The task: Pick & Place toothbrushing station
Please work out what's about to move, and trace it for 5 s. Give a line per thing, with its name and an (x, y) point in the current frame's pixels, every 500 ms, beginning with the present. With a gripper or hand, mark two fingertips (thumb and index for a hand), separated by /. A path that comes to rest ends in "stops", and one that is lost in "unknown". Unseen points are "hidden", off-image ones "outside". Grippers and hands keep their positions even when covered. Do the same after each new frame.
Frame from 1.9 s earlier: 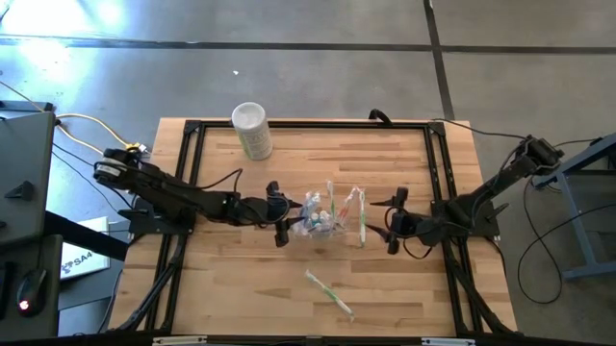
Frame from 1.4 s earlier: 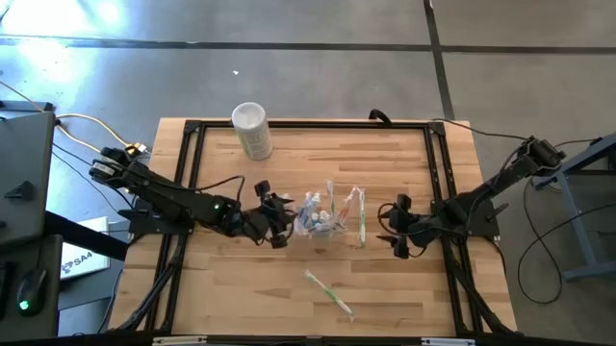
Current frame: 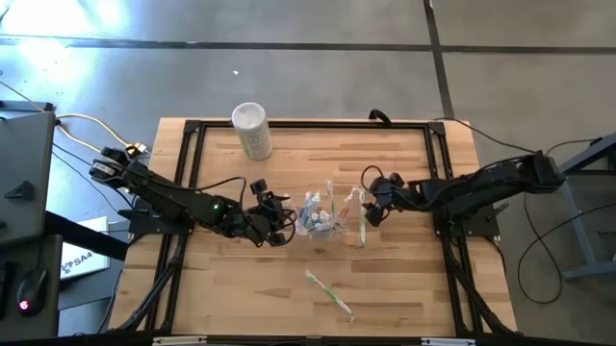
green and white wrapped toothbrush: (362, 218) (362, 218) (363, 216) (367, 212) (387, 205) (396, 201) (395, 214) (389, 225) (378, 223) (372, 219) (368, 219)
robot's left gripper: (290, 198)/(294, 210) (290, 198)/(294, 210) (290, 198)/(294, 210) (289, 199)/(293, 210) (289, 199)/(293, 210) (290, 200)/(294, 212) (290, 200)/(294, 212) (291, 202)/(294, 214) (292, 204)/(295, 216) (293, 210)/(295, 222) (289, 214)/(290, 226)
robot's right gripper: (362, 205)/(371, 192) (362, 204)/(372, 193) (366, 205)/(376, 194) (374, 200)/(380, 195) (382, 197)/(382, 196) (378, 195)/(378, 195) (377, 212)/(377, 212) (383, 223)/(383, 222) (375, 223)/(375, 222) (370, 217)/(369, 217) (367, 217)/(367, 217)

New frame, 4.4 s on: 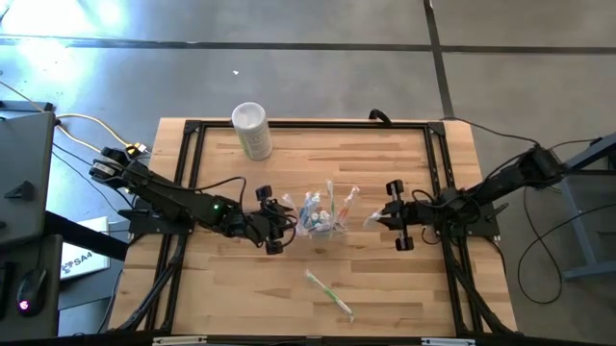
green and white wrapped toothbrush: (372, 219) (369, 219) (363, 219) (361, 220) (359, 222) (357, 223) (352, 222) (339, 210) (336, 211) (335, 216) (335, 216)
robot's left gripper: (293, 210)/(296, 222) (289, 212)/(291, 224) (290, 216)/(290, 228) (290, 217)/(290, 229) (290, 219)/(290, 231) (290, 221)/(290, 233) stops
robot's right gripper: (370, 218)/(370, 217) (367, 215)/(367, 215) (360, 218)/(360, 217) (357, 221)/(357, 220) (357, 224)/(357, 223) (355, 224)/(355, 223) (353, 223)/(353, 222) (342, 206)/(342, 206) (340, 207)/(340, 207) (342, 216)/(342, 216) (342, 217)/(345, 210)

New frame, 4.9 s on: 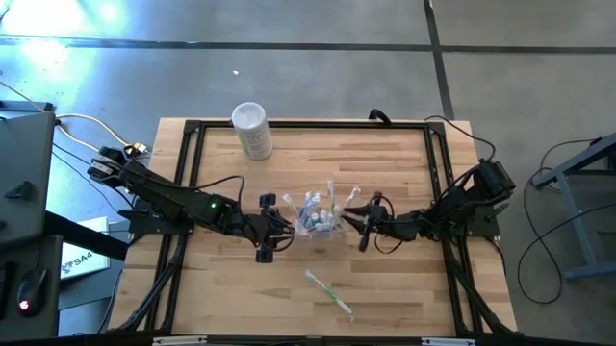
robot's left gripper: (291, 224)/(290, 237) (291, 224)/(290, 237) (289, 227)/(288, 239) (281, 251)/(278, 263) (280, 256)/(276, 269) (279, 257)/(276, 269) (277, 255)/(273, 267) (275, 257)/(271, 269) (272, 262)/(268, 275) stops
robot's right gripper: (342, 217)/(343, 212) (357, 216)/(363, 207) (352, 249)/(356, 238) (336, 273)/(339, 260) (333, 295)/(333, 281) (331, 291)/(331, 279) (323, 303)/(324, 291) (320, 297)/(323, 286) (321, 293)/(325, 282) (330, 289)/(334, 279) (337, 282)/(338, 280)

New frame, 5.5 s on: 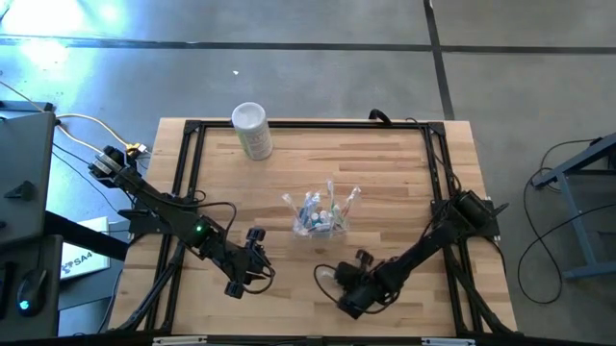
green and white wrapped toothbrush: (344, 289) (357, 266) (369, 241) (367, 219) (382, 206) (388, 208) (376, 231) (357, 222) (331, 210) stops
robot's right gripper: (342, 279)/(343, 278) (354, 256)/(354, 256) (368, 232)/(368, 231) (368, 213)/(368, 213) (378, 198)/(378, 198) (401, 193)/(401, 193) (374, 232)/(374, 232) (360, 219)/(360, 219) (337, 203)/(337, 203) stops

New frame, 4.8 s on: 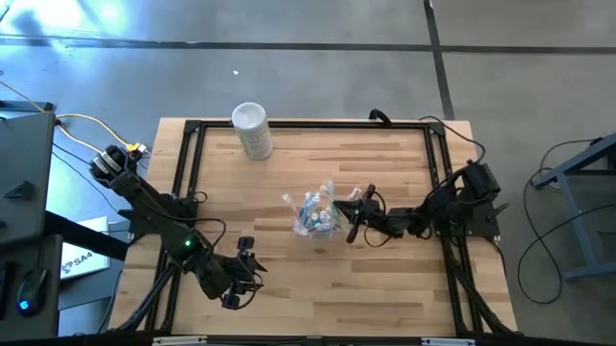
green and white wrapped toothbrush: (329, 204) (331, 213) stops
human hand: outside outside outside outside outside (0, 321)/(12, 305) (4, 321)/(29, 298) (9, 319)/(36, 296) stops
robot's left gripper: (267, 272)/(264, 285) (266, 272)/(263, 285) (266, 271)/(263, 284) (266, 271)/(263, 284) (266, 271)/(263, 284) (264, 270)/(262, 283) (264, 270)/(261, 283) (260, 243)/(259, 245) (266, 203)/(265, 204) (260, 206)/(260, 206) (247, 209)/(247, 209)
robot's right gripper: (334, 204)/(334, 204) (335, 211)/(335, 211) (338, 214)/(338, 214) (338, 220)/(338, 220) (337, 222)/(339, 220) (335, 227)/(341, 213) (342, 224)/(348, 208) (368, 211)/(371, 203) (381, 212)/(381, 212) (378, 216)/(378, 216) (377, 218)/(377, 217)

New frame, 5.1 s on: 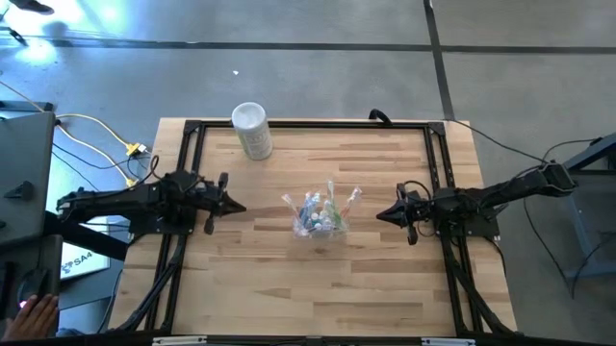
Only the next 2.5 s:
human hand: (8, 320)/(34, 296) (4, 310)/(21, 287) (0, 300)/(8, 279) (1, 301)/(18, 277) stops

